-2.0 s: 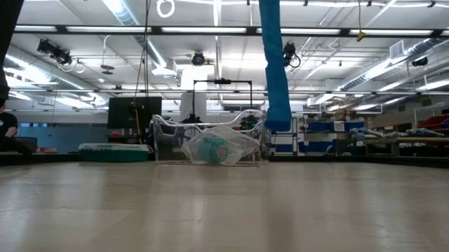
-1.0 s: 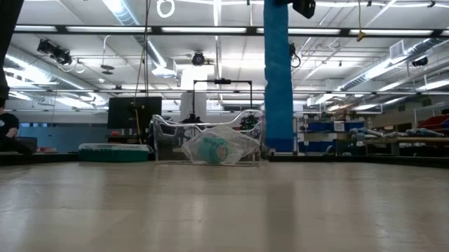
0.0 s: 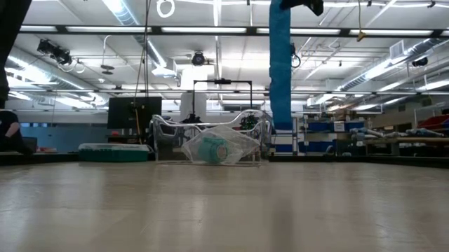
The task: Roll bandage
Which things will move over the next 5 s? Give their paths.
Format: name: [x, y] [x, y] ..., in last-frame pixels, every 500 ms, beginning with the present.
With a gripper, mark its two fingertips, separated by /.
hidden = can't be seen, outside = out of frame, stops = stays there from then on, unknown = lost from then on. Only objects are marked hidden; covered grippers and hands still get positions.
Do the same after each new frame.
blue bandage: [281, 61] [273, 49] [259, 29] [257, 22] [265, 13] [281, 7] hidden hidden [272, 2] hidden [274, 3]
robot's right gripper: [281, 8]/[281, 8] outside outside outside outside outside outside outside outside outside outside

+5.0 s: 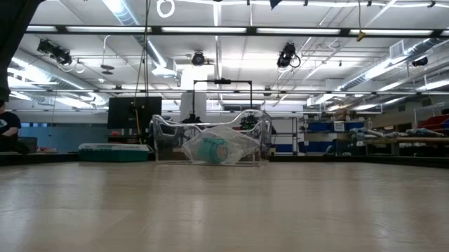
blue bandage: [274, 3] [263, 2] hidden hidden hidden hidden hidden hidden hidden hidden hidden

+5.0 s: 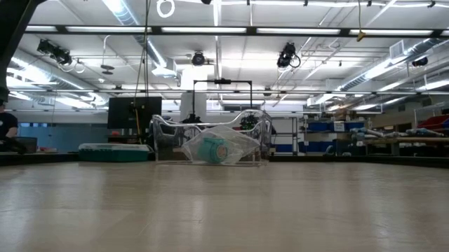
blue bandage: hidden hidden hidden hidden hidden hidden [236, 31] [260, 33] [276, 25] [290, 20] [277, 19]

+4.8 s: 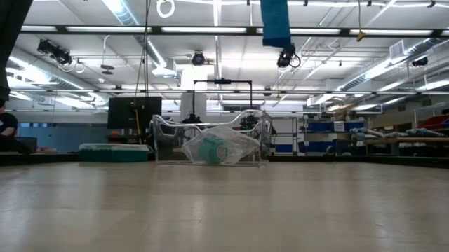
blue bandage: [275, 18] [281, 21] [287, 26] [292, 31] [285, 29] [267, 13] [261, 4] hidden hidden hidden hidden
robot's right gripper: outside outside [300, 5]/[300, 5] [295, 9]/[295, 9] [290, 11]/[290, 11] outside outside outside outside outside outside

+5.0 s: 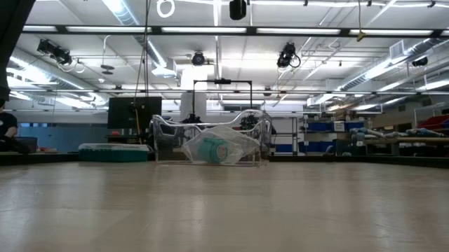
blue bandage: hidden hidden hidden hidden [286, 15] [277, 10] hidden hidden hidden hidden hidden
robot's right gripper: outside outside outside outside outside outside outside outside outside outside [299, 5]/[299, 5]

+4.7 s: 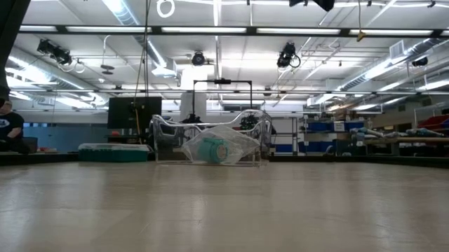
robot's right gripper: outside [300, 5]/[300, 5] [293, 10]/[293, 10] outside outside outside outside outside outside outside outside

